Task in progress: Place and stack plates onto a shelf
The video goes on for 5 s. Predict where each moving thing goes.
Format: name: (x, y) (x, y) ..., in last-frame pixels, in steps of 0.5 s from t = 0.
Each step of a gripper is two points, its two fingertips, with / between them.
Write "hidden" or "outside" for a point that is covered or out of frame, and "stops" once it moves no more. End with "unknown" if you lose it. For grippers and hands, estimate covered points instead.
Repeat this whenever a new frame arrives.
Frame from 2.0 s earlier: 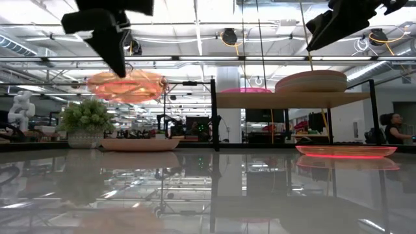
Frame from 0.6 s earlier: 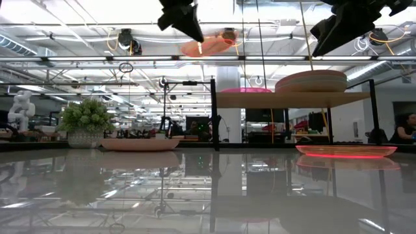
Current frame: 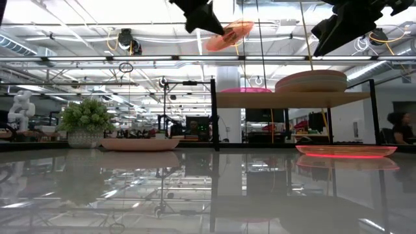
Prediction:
translucent orange plate: (229, 36) (240, 51) (243, 60) (243, 65) (243, 67) (244, 80) (244, 82) (244, 92) stops
robot's left gripper: (224, 34)/(224, 34) (238, 52)/(238, 52) (241, 61)/(241, 61) (241, 63)/(241, 63) (240, 66)/(240, 66) (242, 70)/(242, 70) (240, 70)/(242, 71) (241, 66)/(245, 68) (216, 56)/(218, 56) (192, 91)/(195, 92) (160, 123)/(162, 125)
robot's right gripper: (321, 53)/(315, 56) (325, 54)/(319, 56) (330, 53)/(324, 57) (330, 54)/(324, 57) (333, 56)/(327, 60) (335, 56)/(329, 60) (336, 56)/(329, 60) (337, 57)/(330, 61) (338, 61)/(332, 65) (340, 65)/(333, 69) (338, 59)/(332, 62)

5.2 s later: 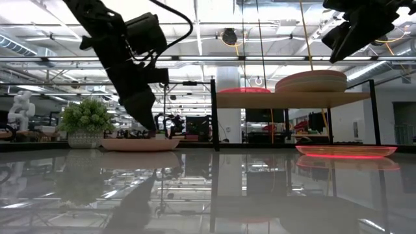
pale pink plate: (140, 144) (144, 127) (159, 131) (153, 138) (149, 144) (148, 145) (142, 145) (144, 136) (161, 114) (178, 94) (188, 80)
robot's left gripper: (154, 129)/(156, 132) (138, 143)/(138, 148) (140, 142)/(140, 147) (141, 142)/(139, 147) (144, 132)/(143, 136) (138, 139)/(135, 143) (129, 150)/(127, 153) (131, 145)/(131, 146) (141, 108)/(139, 109) (128, 96)/(127, 96) (131, 82)/(129, 83)
robot's right gripper: (338, 57)/(331, 61) (338, 57)/(331, 61) (338, 57)/(331, 61) (338, 57)/(331, 61) (337, 57)/(331, 61) (337, 57)/(331, 61) (337, 56)/(330, 60) (328, 47)/(322, 52) (306, 50)/(299, 54) (281, 60)/(267, 60) (258, 80)/(245, 75)

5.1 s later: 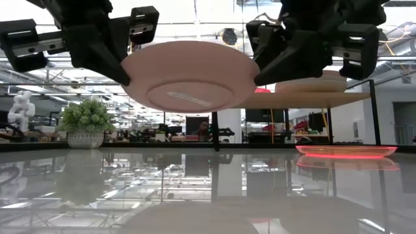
pale pink plate: (190, 77) (200, 74) (210, 72) (242, 72) (256, 44) (267, 26) (278, 28) (291, 37) (301, 60) (306, 68) (308, 73)
robot's left gripper: (132, 81)/(130, 82) (151, 68)/(147, 70) (191, 22)/(177, 29) (193, 21)/(195, 22) (177, 59)/(180, 55) (173, 64)/(179, 57) stops
robot's right gripper: (257, 80)/(246, 76) (261, 82)/(260, 81) (254, 79)/(254, 79) (283, 75)/(283, 75) (283, 42)/(283, 42) (281, 17)/(281, 17) (284, 12)/(284, 12) (297, 36)/(297, 36) (307, 59)/(307, 59) (311, 68)/(311, 68) (315, 74)/(315, 74)

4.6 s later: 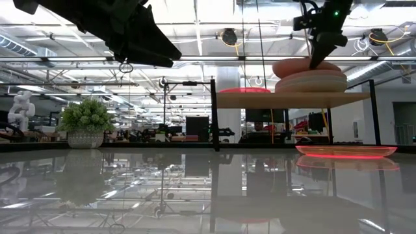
pale pink plate: (307, 70) (309, 74) (310, 76) stops
translucent orange plate: (346, 151) (346, 151) (346, 151) (346, 151) (346, 151) (346, 151) (346, 151) (346, 151) (346, 151) (354, 151) (328, 134)
robot's left gripper: (173, 64)/(181, 56) (174, 64)/(181, 56) (174, 65)/(181, 57) (173, 65)/(181, 58) (173, 66)/(181, 58) (174, 65)/(180, 56) (174, 61)/(179, 50) stops
robot's right gripper: (311, 68)/(311, 68) (315, 74)/(315, 73) (317, 74)/(316, 73) (316, 70)/(315, 68) (317, 62)/(315, 61) (330, 50)/(325, 53) (373, 97)/(362, 99) (388, 133)/(377, 133) (393, 152)/(385, 150) (379, 152)/(378, 152) (351, 120)/(351, 120)

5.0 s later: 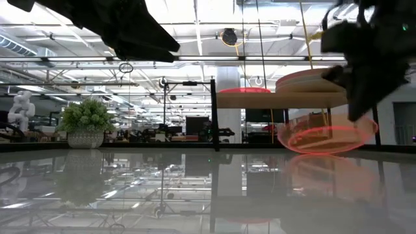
translucent orange plate: (328, 134) (290, 69) (262, 45) (250, 46) (246, 69) (246, 76) (245, 83) (244, 90) stops
robot's left gripper: (175, 59)/(179, 48) (174, 57)/(177, 46) (174, 56)/(178, 45) (174, 56)/(177, 45) (175, 55)/(178, 43) (175, 55)/(178, 43) (174, 57)/(177, 46) (180, 46)/(184, 30) (189, 14)/outside (190, 17)/(190, 17) (184, 47)/(184, 47)
robot's right gripper: (351, 120)/(351, 120) (311, 50)/(311, 50) (281, 32)/(281, 32) (264, 35)/(264, 35) (255, 59)/(255, 59) (252, 78)/(252, 78) (252, 81)/(251, 81) (253, 64)/(251, 63) (268, 45)/(266, 46) (282, 66)/(282, 66) (290, 73)/(290, 73)

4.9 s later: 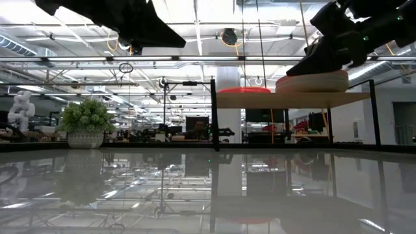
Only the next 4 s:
robot's left gripper: (185, 44)/(185, 44) (167, 66)/(167, 66) (125, 66)/(125, 66) (112, 72)/(112, 72) (112, 73)/(112, 73) (111, 69)/(111, 69) (106, 61)/(106, 61) (99, 44)/(99, 44) (92, 36)/(91, 36)
robot's right gripper: (288, 71)/(288, 71) (299, 76)/(299, 76) (308, 85)/(308, 85) (313, 78)/(313, 78) (322, 72)/(322, 72) (323, 83)/(323, 83) (326, 73)/(326, 73) (327, 67)/(327, 67) (327, 66)/(327, 66)

